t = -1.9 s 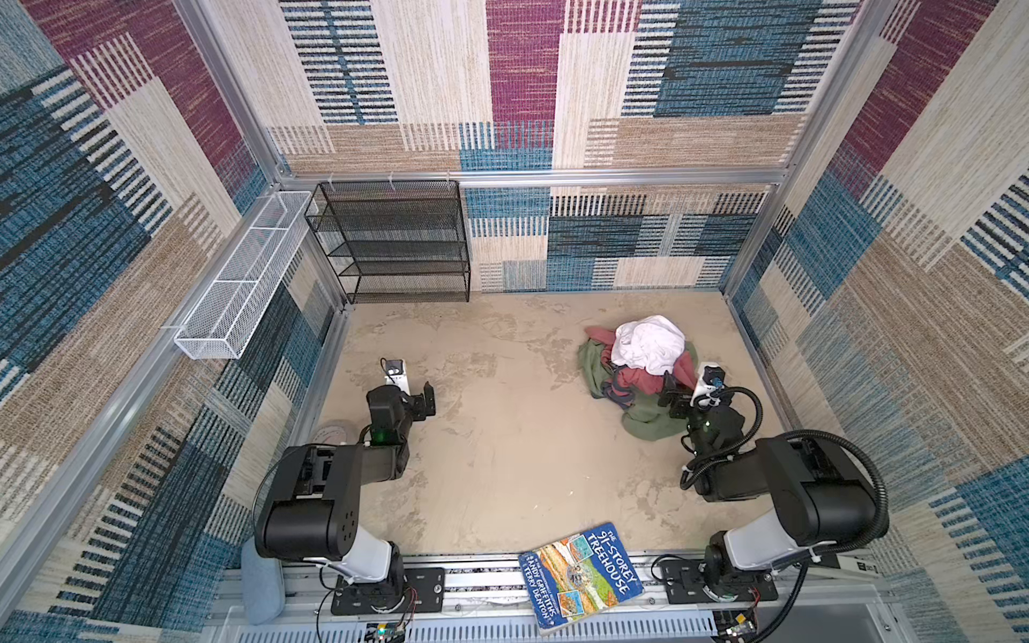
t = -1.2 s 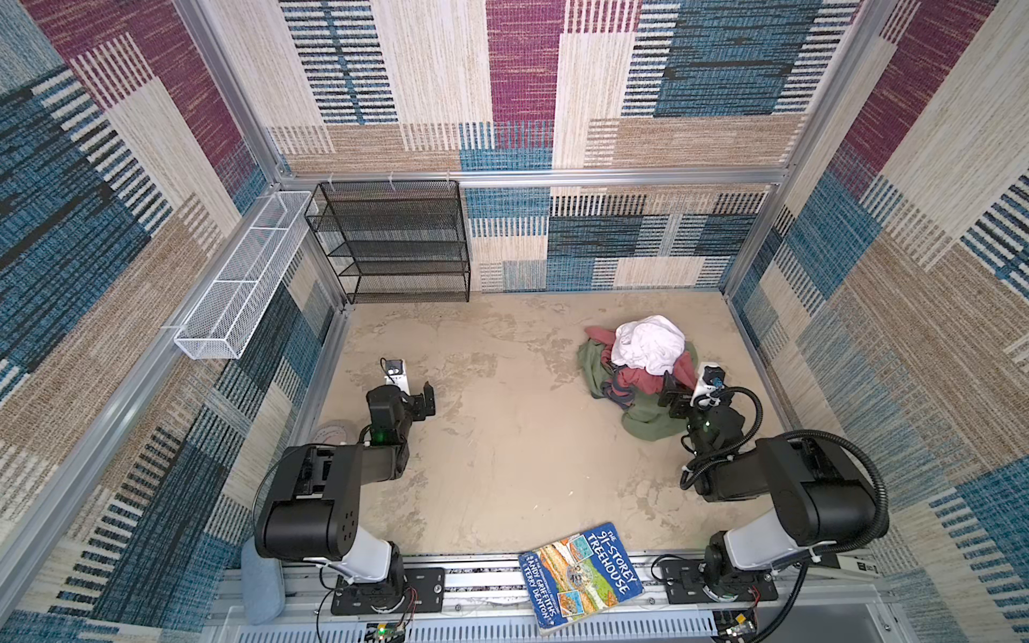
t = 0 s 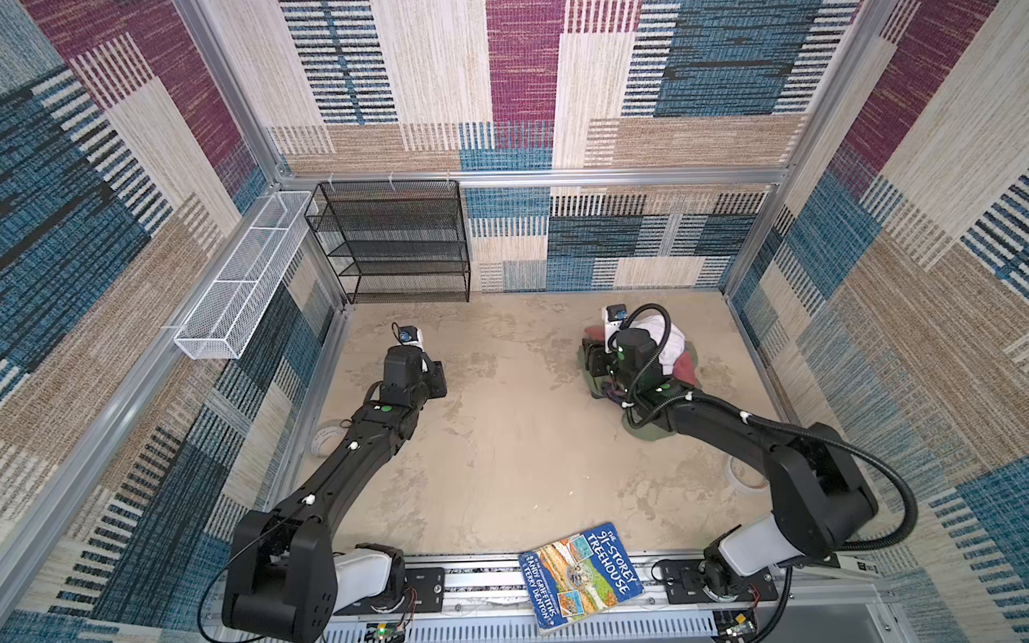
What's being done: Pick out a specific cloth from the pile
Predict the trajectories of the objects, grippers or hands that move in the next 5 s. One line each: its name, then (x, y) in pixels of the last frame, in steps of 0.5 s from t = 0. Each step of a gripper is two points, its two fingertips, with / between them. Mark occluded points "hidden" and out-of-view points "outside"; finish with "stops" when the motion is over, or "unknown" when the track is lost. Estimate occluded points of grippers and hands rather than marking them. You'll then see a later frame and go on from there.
green shirt: (638, 386) (638, 386) (638, 386) (638, 386) (641, 386) (642, 382) (643, 378) (644, 367) (644, 352) (627, 333) (593, 317)
red shirt: (643, 363) (643, 363) (643, 363) (643, 363) (646, 360) (667, 361) (680, 364) (684, 360) (696, 358) (697, 358) (688, 358)
white cloth: (648, 344) (648, 344) (648, 344) (648, 344) (661, 341) (681, 340) (698, 342) hidden hidden hidden (717, 342)
robot's right gripper: (586, 340)/(608, 337) (574, 358)/(591, 356) (577, 364)/(591, 362) (589, 359)/(590, 359) (600, 331)/(601, 331) (619, 309)/(620, 309) (626, 291)/(626, 291) (635, 272)/(636, 272) (653, 250)/(654, 251) (646, 216)/(647, 216) (632, 193)/(633, 192)

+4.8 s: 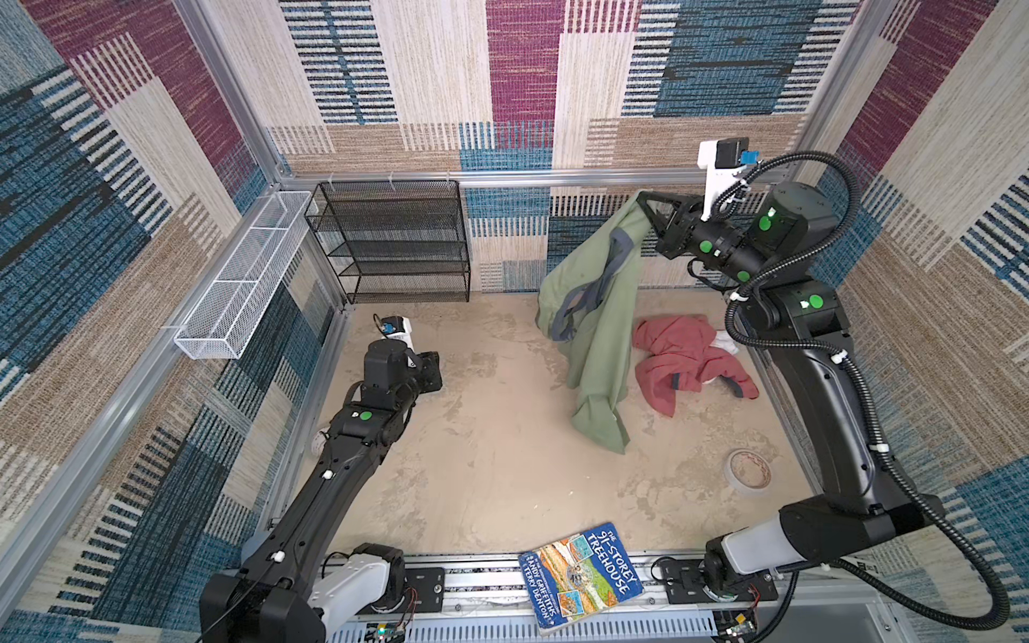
green shirt: (597, 317) (585, 318) (528, 323) (482, 362) (489, 386) stops
robot's left gripper: (419, 358)/(437, 355) (410, 356)/(428, 352) (396, 358)/(415, 353) (384, 371)/(405, 366) (388, 377)/(408, 372) (391, 382)/(410, 377) (413, 374)/(430, 370) (481, 361)/(495, 361) (547, 375)/(558, 377) (565, 383)/(579, 386) (564, 388)/(576, 391)
robot's right gripper: (639, 196)/(640, 196) (598, 189)/(598, 189) (526, 189)/(526, 189) (455, 249)/(456, 248) (429, 324)/(430, 324) (432, 378)/(443, 370) (461, 373)/(477, 364) (543, 358)/(559, 355) (613, 357)/(632, 360) (626, 363)/(646, 367) (625, 370)/(644, 374)

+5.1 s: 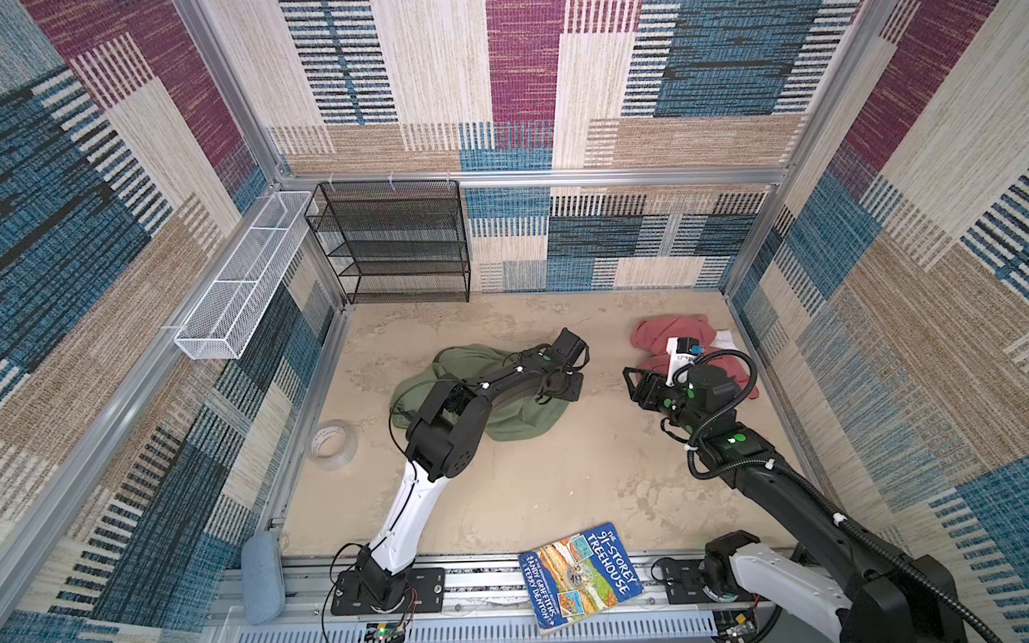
green shirt: (484, 392) (481, 392) (479, 391) (473, 383) (447, 383) stops
robot's left gripper: (563, 388)/(575, 391) (563, 390)/(564, 390) (565, 372)/(565, 372) (528, 322)/(528, 322) (446, 320)/(446, 320) (404, 348)/(404, 348) (394, 368)/(394, 368) (396, 377)/(396, 377) (392, 383)/(393, 382) (383, 376)/(393, 372) (391, 374)/(400, 370)
robot's right gripper: (625, 370)/(644, 375) (624, 360)/(644, 364) (622, 354)/(641, 358) (618, 349)/(637, 352) (606, 343)/(624, 345) (581, 341)/(598, 340) (558, 353)/(575, 349) (535, 377)/(552, 371) (516, 394)/(533, 387) (495, 414)/(511, 404) (491, 426)/(506, 416)

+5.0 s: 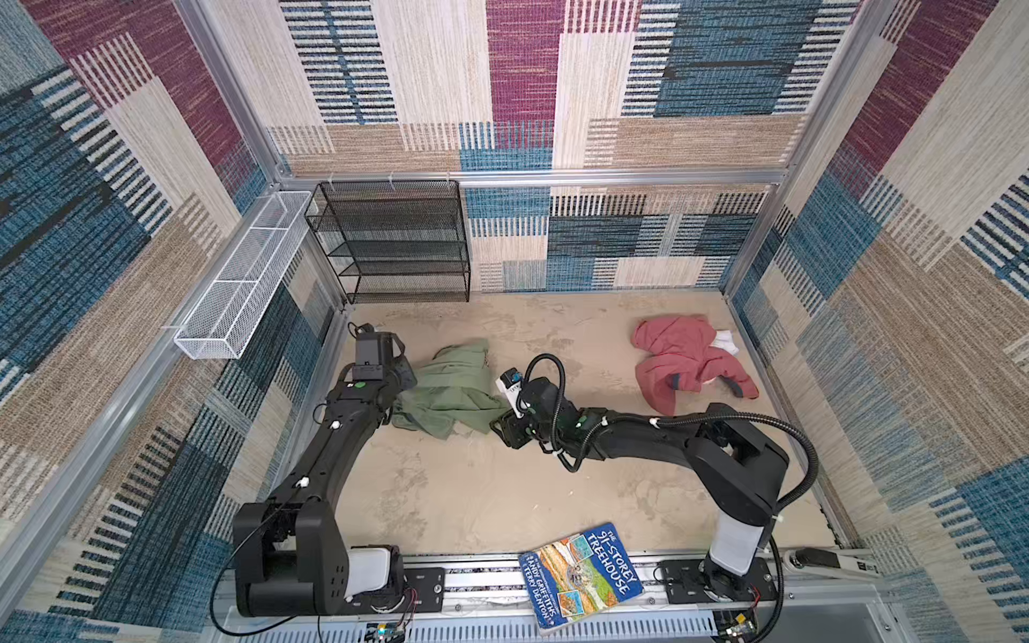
robot's right gripper: (491, 426)/(506, 416) (491, 432)/(510, 421) (491, 419)/(508, 411) (498, 407)/(500, 407) (502, 390)/(503, 389) (491, 368)/(492, 367) (452, 336)/(453, 335) (423, 345)/(424, 345) (426, 370)/(429, 368) (428, 356)/(443, 346) (477, 354)/(510, 334)

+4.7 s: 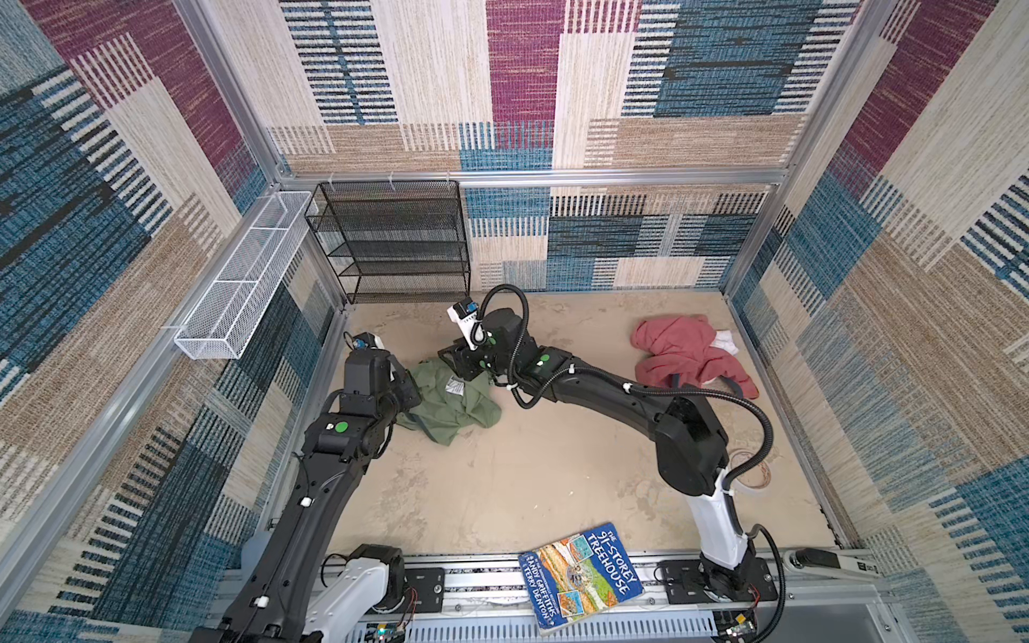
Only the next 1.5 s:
robot's left gripper: (398, 382)/(408, 378) (402, 372)/(426, 363) (399, 382)/(424, 378) (392, 393)/(417, 391)
robot's right gripper: (440, 353)/(455, 343) (543, 350)/(579, 337) (647, 374)/(690, 375) (670, 376)/(713, 380)

